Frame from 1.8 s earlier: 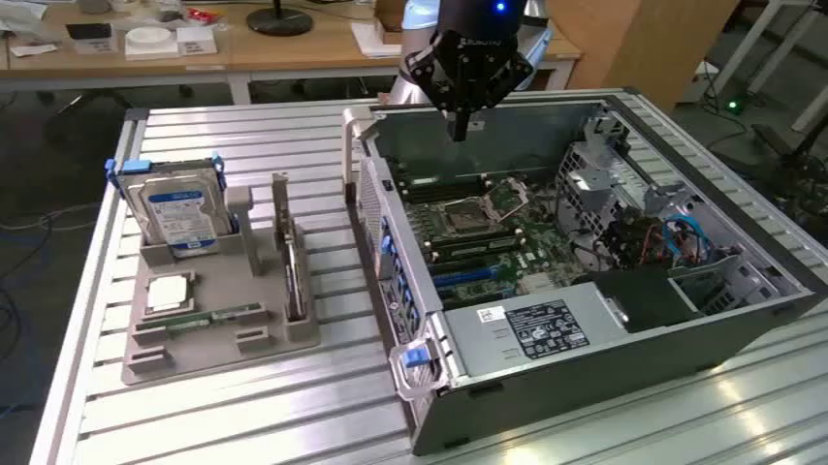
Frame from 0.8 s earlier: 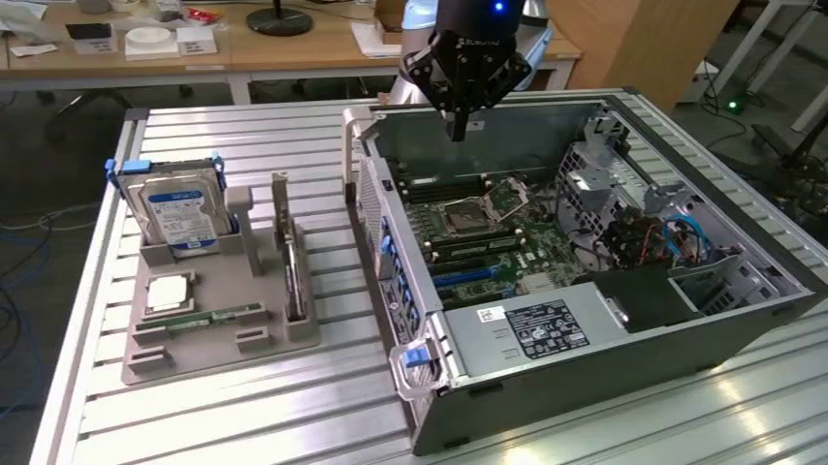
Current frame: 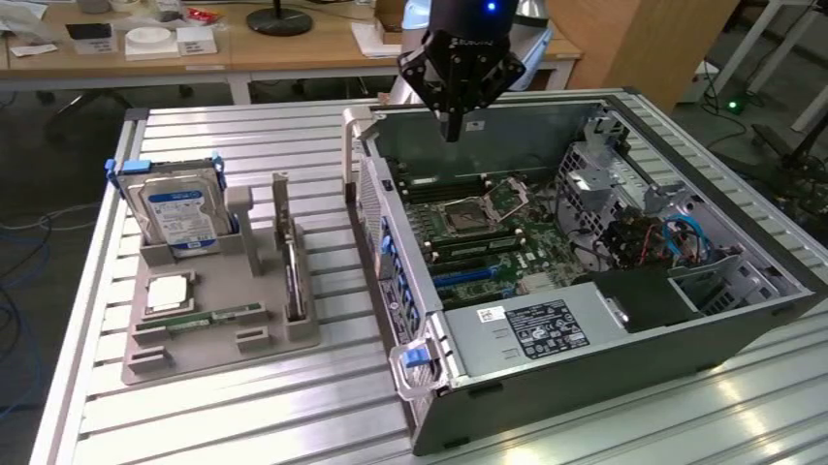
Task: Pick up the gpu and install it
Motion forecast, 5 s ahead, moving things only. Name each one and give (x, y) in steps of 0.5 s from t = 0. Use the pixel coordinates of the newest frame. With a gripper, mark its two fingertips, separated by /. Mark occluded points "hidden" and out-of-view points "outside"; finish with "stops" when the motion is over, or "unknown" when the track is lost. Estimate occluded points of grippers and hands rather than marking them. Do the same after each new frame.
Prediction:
gripper: (448, 136)/(448, 136) (443, 136)/(443, 136) (439, 137)/(438, 137) (434, 137)/(434, 137) (430, 138)/(430, 138) (426, 138)/(426, 138) (421, 138)/(420, 138) (416, 139)/(416, 139) (411, 139)/(411, 139) (406, 140)/(406, 140) (402, 140)/(402, 140)

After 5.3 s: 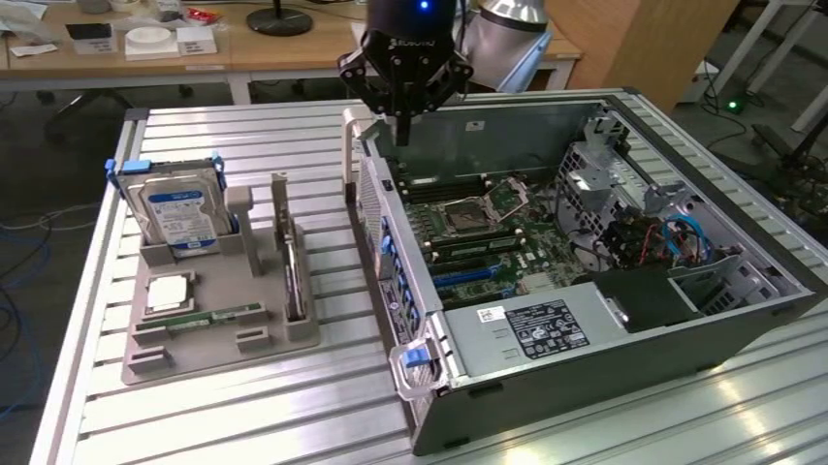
gripper: (400, 140)/(399, 140) (395, 141)/(395, 141) (390, 141)/(390, 141) (385, 141)/(385, 141) (380, 142)/(380, 142) (376, 142)/(376, 142) (372, 143)/(371, 143) (367, 143)/(367, 143) (362, 144)/(362, 144) stops

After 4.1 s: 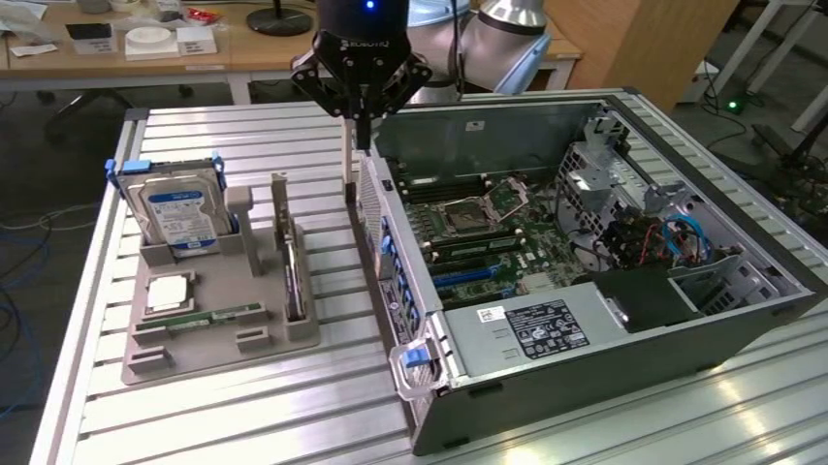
gripper: (362, 144)/(361, 144) (358, 144)/(358, 144) (355, 145)/(355, 145) (350, 145)/(350, 145) (345, 146)/(345, 146) (340, 146)/(340, 146) (335, 147)/(335, 147) (330, 147)/(330, 147) (325, 148)/(325, 148) (320, 149)/(319, 149) (313, 149)/(313, 149)

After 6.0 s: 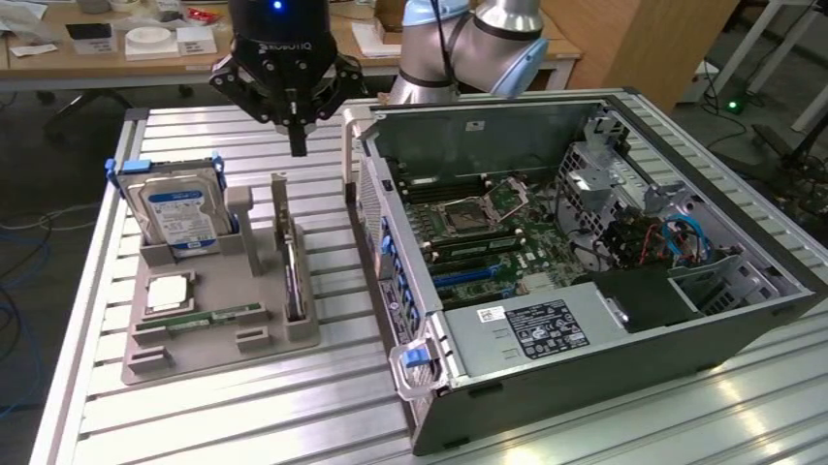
gripper: (298, 151)/(298, 151) (290, 151)/(290, 151) (282, 152)/(282, 152) (274, 153)/(274, 153) (266, 154)/(266, 154) (260, 155)/(260, 155) (260, 155)/(260, 155) (260, 155)/(260, 155) (265, 154)/(254, 155) (278, 153)/(241, 155) (282, 152)/(235, 155)

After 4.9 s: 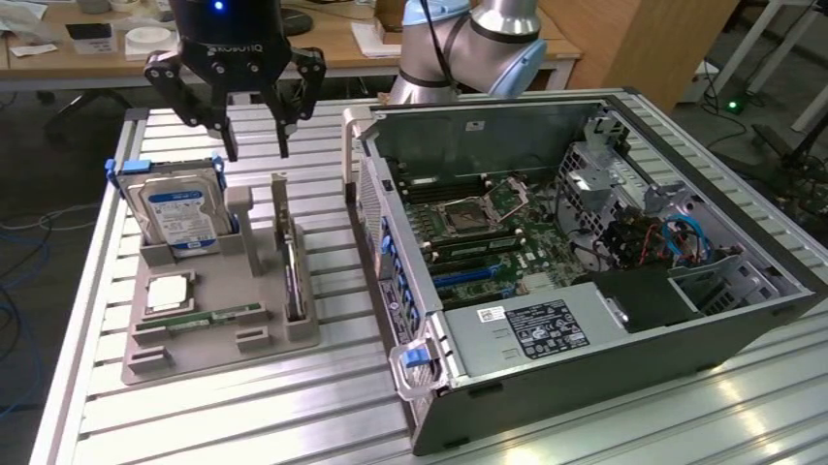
gripper: (282, 152)/(236, 155) (282, 155)/(236, 159) (283, 159)/(236, 163) (283, 164)/(237, 169) (284, 168)/(238, 173) (284, 170)/(239, 175) (286, 171)/(240, 177) (287, 177)/(241, 183) (288, 180)/(243, 186) stops

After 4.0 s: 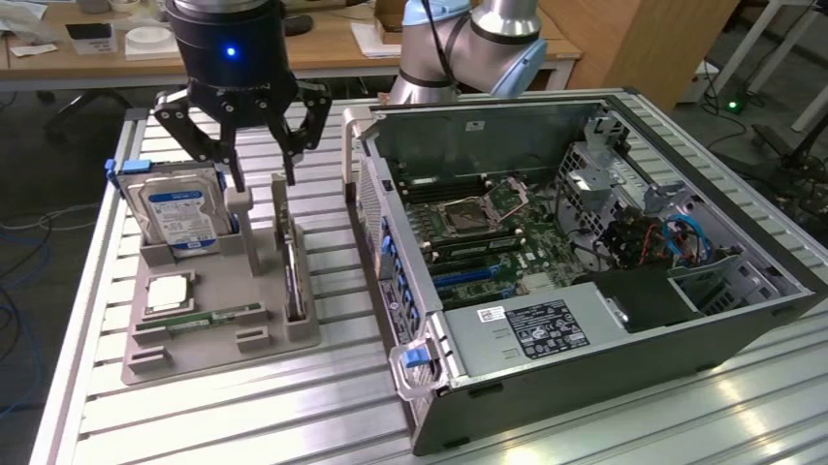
gripper: (288, 180)/(243, 186) (289, 183)/(244, 188) (290, 186)/(245, 191) (291, 188)/(246, 193) (291, 190)/(247, 196) (292, 193)/(248, 199) (294, 196)/(250, 202) (295, 198)/(252, 204) (296, 200)/(253, 206) (298, 201)/(255, 208) (306, 201)/(264, 208)

